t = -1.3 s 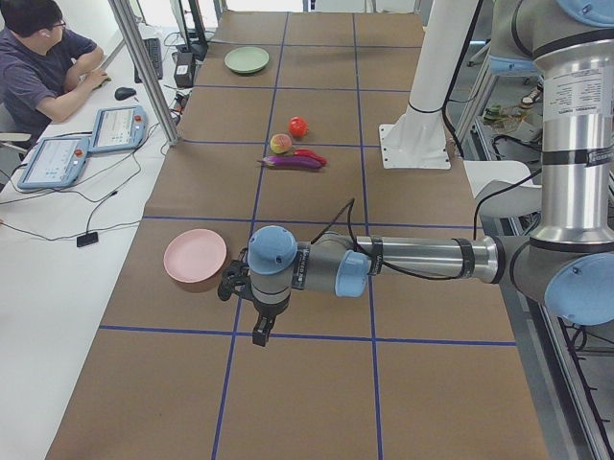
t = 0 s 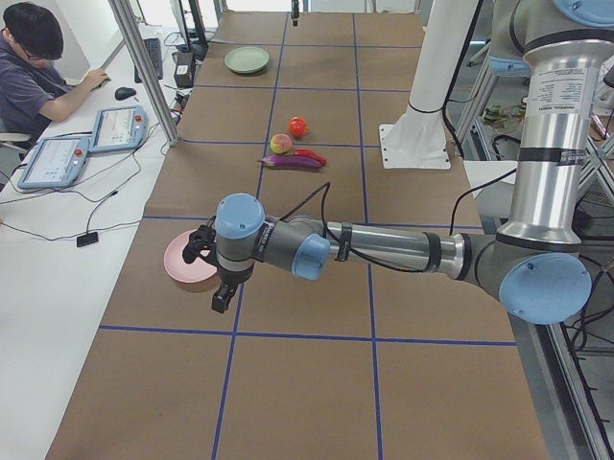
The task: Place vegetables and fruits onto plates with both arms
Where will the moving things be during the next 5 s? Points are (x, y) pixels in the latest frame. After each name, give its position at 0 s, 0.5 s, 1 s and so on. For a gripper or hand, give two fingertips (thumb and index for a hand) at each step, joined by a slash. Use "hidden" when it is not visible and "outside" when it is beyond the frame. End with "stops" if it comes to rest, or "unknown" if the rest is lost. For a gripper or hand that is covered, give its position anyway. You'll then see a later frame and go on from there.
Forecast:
red round fruit: (298, 126) (298, 126) (298, 126) (298, 126) (298, 126) (298, 126) (290, 117) (281, 107) (272, 83) (262, 58) (254, 41)
robot's left gripper: (224, 307)/(242, 277) (221, 300)/(239, 271) (224, 300)/(242, 272) (225, 301)/(243, 273) (225, 302)/(243, 274) (225, 303)/(243, 274) (225, 303)/(243, 275) (224, 301)/(242, 273) (215, 274)/(231, 247) (216, 228)/(227, 203) (237, 176)/(243, 154)
robot's right gripper: (295, 29)/(293, 22) (287, 51)/(287, 44) (290, 93)/(292, 83) (291, 120)/(295, 108) (296, 129)/(299, 116) (297, 133)/(300, 120) (297, 134)/(299, 122) (282, 117)/(284, 106) (267, 83)/(267, 73) (262, 54)/(260, 45) (257, 48)/(254, 40)

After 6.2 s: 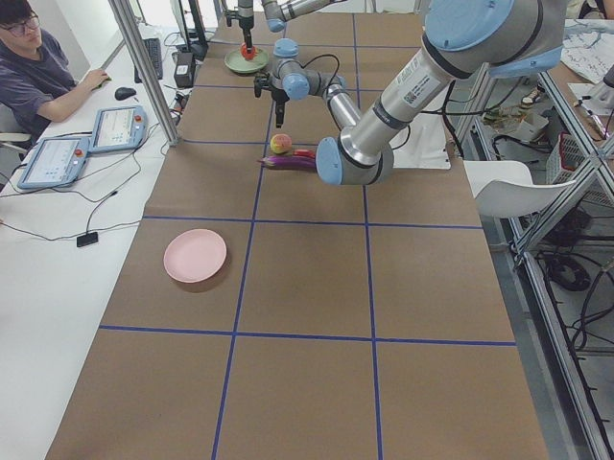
robot's left gripper: (277, 127)/(278, 112) (274, 134)/(275, 119) (270, 143)/(272, 128) (275, 145)/(277, 130) (275, 143)/(278, 128) (269, 148)/(272, 132) (271, 164)/(276, 148) (277, 169)/(280, 157) (287, 168)/(289, 156) (289, 169)/(291, 157) (290, 169)/(291, 161)

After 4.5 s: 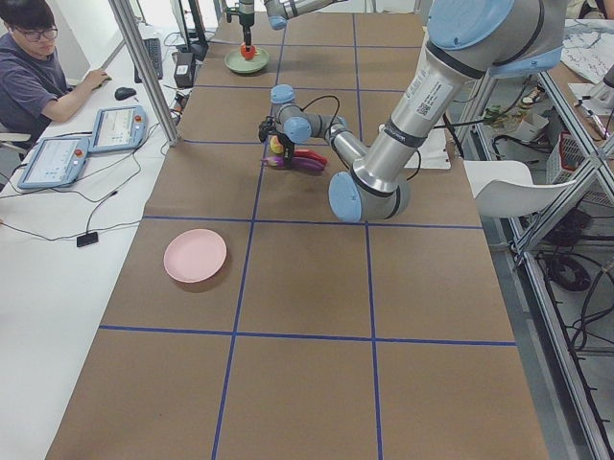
yellow-pink peach: (280, 144) (280, 144) (280, 144) (280, 144) (280, 144) (280, 144) (280, 144) (280, 144) (280, 144) (278, 143) (260, 113)
purple eggplant: (294, 163) (294, 164) (278, 158) (259, 164) (235, 197) (211, 231) (194, 254) stops
robot's left gripper: (289, 168)/(291, 157) (290, 168)/(291, 161) (281, 159)/(282, 152) (252, 162)/(254, 155) (220, 195)/(224, 188) (191, 240)/(197, 233) (180, 257)/(187, 249) (176, 248)/(190, 227) (178, 243)/(191, 222) (178, 243)/(191, 222) (180, 235)/(192, 213)
robot's right gripper: (247, 53)/(246, 44) (248, 53)/(246, 44) (246, 53)/(245, 44) (244, 63)/(244, 55) (250, 83)/(249, 76) (254, 107)/(255, 97) (254, 129)/(257, 116) (271, 143)/(273, 128) (282, 149)/(283, 134) (282, 149)/(282, 137) (267, 126)/(267, 115)

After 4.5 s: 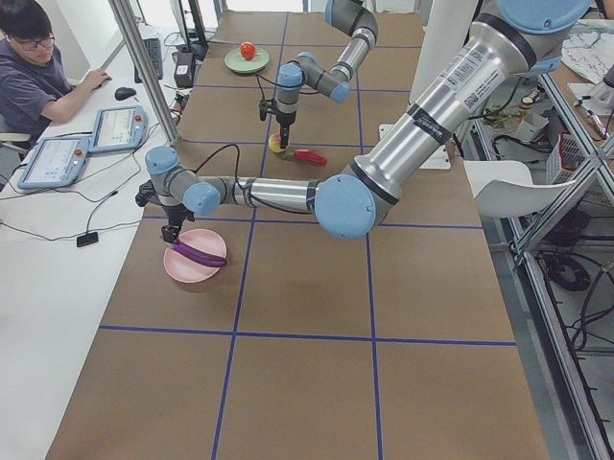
yellow-pink peach: (278, 143) (259, 111) (245, 84) (245, 65) (245, 46) (253, 51) (259, 55) stops
red chili pepper: (307, 156) (307, 156) (307, 156) (307, 156) (307, 156) (307, 156) (307, 156) (307, 156) (302, 150) (288, 154) (256, 185)
human hand on the left: (100, 71)/(109, 76) (100, 71)/(109, 76) (99, 69)/(108, 73) (95, 65)/(105, 65) (92, 61)/(101, 57) (46, 51)/(46, 45) (15, 46)/(10, 38) (23, 51)/(21, 44) (20, 44)/(22, 33) (16, 39)/(21, 25) (13, 42)/(14, 27)
robot's left gripper: (178, 243)/(191, 222) (181, 233)/(193, 212) (215, 197)/(221, 176) (250, 173)/(252, 154) (274, 158)/(276, 140) (294, 152)/(295, 135) (310, 156)/(311, 140) (311, 163)/(312, 148) (312, 154)/(313, 148) (292, 149)/(293, 144) (245, 167)/(247, 162)
robot's right gripper: (282, 149)/(282, 136) (266, 124)/(266, 113) (247, 83)/(245, 74) (244, 58)/(241, 50) (250, 49)/(246, 42) (254, 48)/(251, 40) (253, 48)/(249, 39) stops

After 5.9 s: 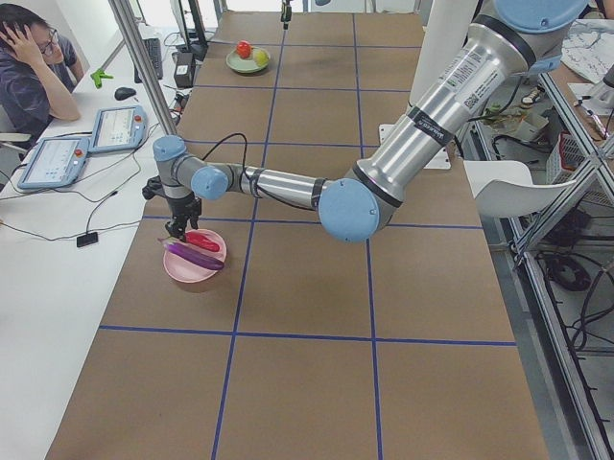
human hand on the left: (8, 46)/(2, 32) (11, 49)/(8, 34) (14, 51)/(13, 37) (17, 54)/(19, 39) (29, 52)/(33, 37) (38, 46)/(41, 33) (45, 42)/(46, 31) (48, 44)/(47, 33) (46, 45)/(45, 35) (44, 47)/(42, 37) (40, 49)/(40, 39)
robot's left gripper: (185, 241)/(195, 229) (182, 241)/(198, 221) (176, 253)/(192, 228) (180, 287)/(200, 258) (248, 337)/(262, 303) (273, 333)/(284, 298) (274, 333)/(285, 298) (276, 335)/(287, 300) (281, 339)/(292, 304) stops
robot's right gripper: (285, 31)/(282, 24) (300, 21)/(299, 15) (310, 15)/(308, 9) stops

